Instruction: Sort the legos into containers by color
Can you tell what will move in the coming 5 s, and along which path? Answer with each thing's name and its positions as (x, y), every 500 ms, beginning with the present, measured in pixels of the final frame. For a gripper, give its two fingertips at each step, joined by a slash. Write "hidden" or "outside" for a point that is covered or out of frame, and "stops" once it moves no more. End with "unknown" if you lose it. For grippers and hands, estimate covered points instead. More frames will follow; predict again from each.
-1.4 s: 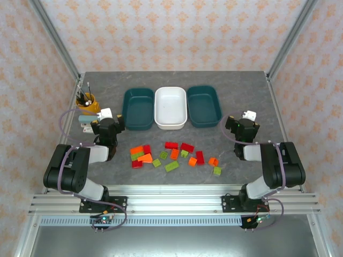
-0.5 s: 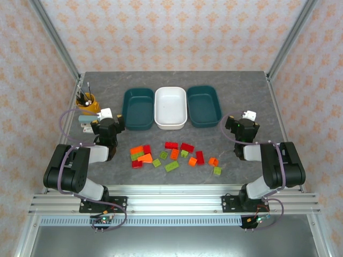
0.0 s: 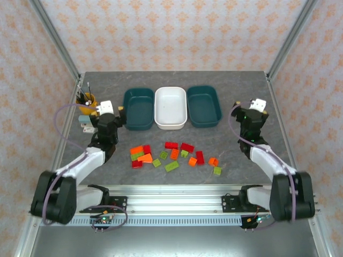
small orange lego brick: (213, 162) (213, 162) (213, 162) (213, 162) (215, 162) (215, 161) (211, 149) (206, 128) (202, 108) stops
robot's left gripper: (98, 112)/(118, 109) (84, 111)/(102, 96) (127, 137)/(147, 131) (151, 147)/(171, 146) (154, 147)/(174, 146) (155, 148)/(174, 147) (156, 130)/(175, 125) (155, 108)/(172, 100) (162, 104)/(179, 96) (141, 127)/(159, 120) (143, 157)/(159, 155)
robot's right gripper: (240, 104)/(259, 110) (248, 87)/(263, 101) (218, 149)/(235, 157) (211, 158)/(224, 164) (210, 159)/(220, 165) (212, 161)/(219, 164) (208, 128)/(214, 131) (201, 107)/(207, 110) (198, 106)/(208, 111) (197, 104)/(208, 107) (194, 144)/(205, 144)

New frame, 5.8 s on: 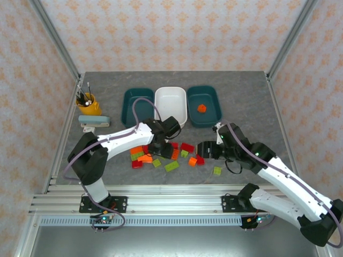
long red lego brick: (200, 157) (200, 157) (200, 157) (200, 157) (200, 157) (200, 157) (200, 157) (200, 157) (201, 157) (202, 151) (178, 119)
robot's left gripper: (157, 153)/(167, 156) (157, 156)/(166, 159) (162, 155)/(167, 157) (148, 129)/(153, 129) (137, 112)/(142, 112) (134, 111)/(145, 109) (149, 117)/(162, 114) (156, 150)/(169, 147) (159, 148)/(171, 145) (159, 147)/(172, 144) (146, 122)/(158, 115)
robot's right gripper: (199, 149)/(212, 149) (199, 148)/(212, 149) (197, 148)/(211, 149) (188, 131)/(201, 132) (173, 105)/(185, 108) (183, 111)/(196, 114) (198, 145)/(211, 146) (196, 154)/(207, 154) (197, 156)/(204, 156) (201, 153)/(206, 153) (173, 110)/(178, 111)

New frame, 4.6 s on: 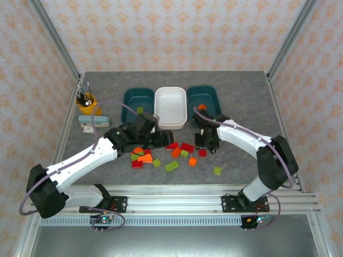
long red lego brick: (202, 150) (171, 111) (171, 111) (171, 111) (170, 111) (170, 111) (170, 111) hidden hidden hidden (170, 111)
red lego brick: (137, 164) (137, 164) (137, 164) (137, 164) (137, 164) hidden (137, 164) (147, 148) (160, 128) (167, 120) (167, 124)
robot's left gripper: (159, 142)/(172, 139) (143, 121)/(156, 115) (134, 124)/(147, 117) (125, 139)/(139, 133) (124, 165)/(139, 160) (129, 169)/(145, 167) (130, 166)/(143, 166) (132, 162)/(140, 162) (151, 128)/(160, 127) (164, 121)/(173, 122) (162, 113)/(175, 112)
robot's right gripper: (200, 148)/(205, 148) (169, 109)/(174, 109) (165, 107)/(174, 108) (170, 98)/(181, 98) (181, 145)/(192, 142) (178, 152)/(189, 148) (178, 152)/(189, 149) (177, 150)/(187, 147) (186, 115)/(198, 117) (195, 107)/(207, 112) (201, 119)/(214, 123)

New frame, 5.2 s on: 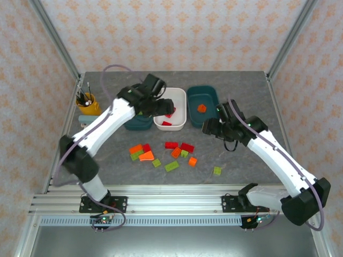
small orange lego brick: (192, 161) (192, 161) (192, 161) (192, 161) (193, 161) (197, 150) (201, 123) (202, 115) hidden hidden hidden
robot's left gripper: (154, 112)/(170, 110) (136, 146)/(151, 142) (135, 149)/(148, 144) (133, 151)/(147, 146) (133, 152)/(146, 148) (139, 149)/(152, 145) (162, 120)/(176, 115) (159, 120)/(173, 115) (130, 138)/(144, 131) (118, 159)/(132, 150) (124, 159)/(138, 151)
robot's right gripper: (207, 128)/(220, 132) (198, 142)/(211, 145) (190, 144)/(203, 147) (189, 161)/(200, 165) (190, 162)/(198, 165) (194, 145)/(199, 147) (199, 113)/(204, 114) (199, 116)/(207, 119) (196, 107)/(206, 110) (176, 133)/(186, 132) (172, 135)/(182, 135)

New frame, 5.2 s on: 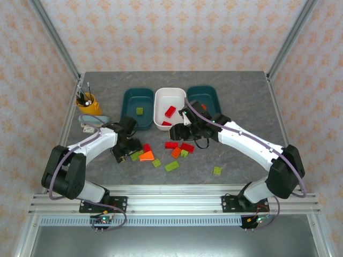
long green lego brick: (137, 155) (137, 156) (137, 156) (136, 145) (135, 124) (134, 117) (135, 120) stops
robot's left gripper: (125, 159)/(139, 151) (131, 157)/(146, 151) (130, 159)/(144, 153) (131, 158)/(141, 153) (126, 128)/(137, 124) (129, 114)/(139, 114) (127, 119)/(140, 119) (128, 113)/(142, 113) (122, 111)/(138, 107) (131, 143)/(146, 138) (132, 146)/(147, 140)
robot's right gripper: (172, 135)/(182, 135) (172, 135)/(182, 135) (172, 135)/(182, 135) (171, 136)/(181, 135) (168, 119)/(178, 121) (168, 97)/(179, 106) (168, 98)/(180, 107) (174, 104)/(187, 112) (191, 121)/(205, 126) (183, 140)/(199, 146) (181, 144)/(196, 151)

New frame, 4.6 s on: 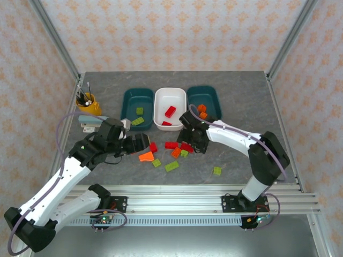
long red lego brick: (187, 148) (187, 148) (186, 148) (175, 125) (170, 120) (170, 117) (171, 114) (172, 114) (173, 116) (173, 119) (173, 119)
robot's left gripper: (132, 146)/(148, 141) (132, 146)/(147, 140) (134, 146)/(148, 140) (129, 137)/(144, 130) (126, 130)/(141, 122) (125, 135)/(140, 127) (125, 136)/(141, 128) (125, 136)/(140, 128) (125, 136)/(140, 128) (124, 137)/(140, 129) (122, 144)/(138, 136)
robot's right gripper: (182, 142)/(198, 149) (182, 144)/(196, 151) (183, 146)/(193, 151) (177, 128)/(187, 131) (166, 120)/(175, 121) (164, 118)/(176, 120) (165, 110)/(176, 112) (170, 118)/(180, 119) (167, 115)/(180, 116) (167, 113)/(179, 114) (167, 110)/(181, 109)

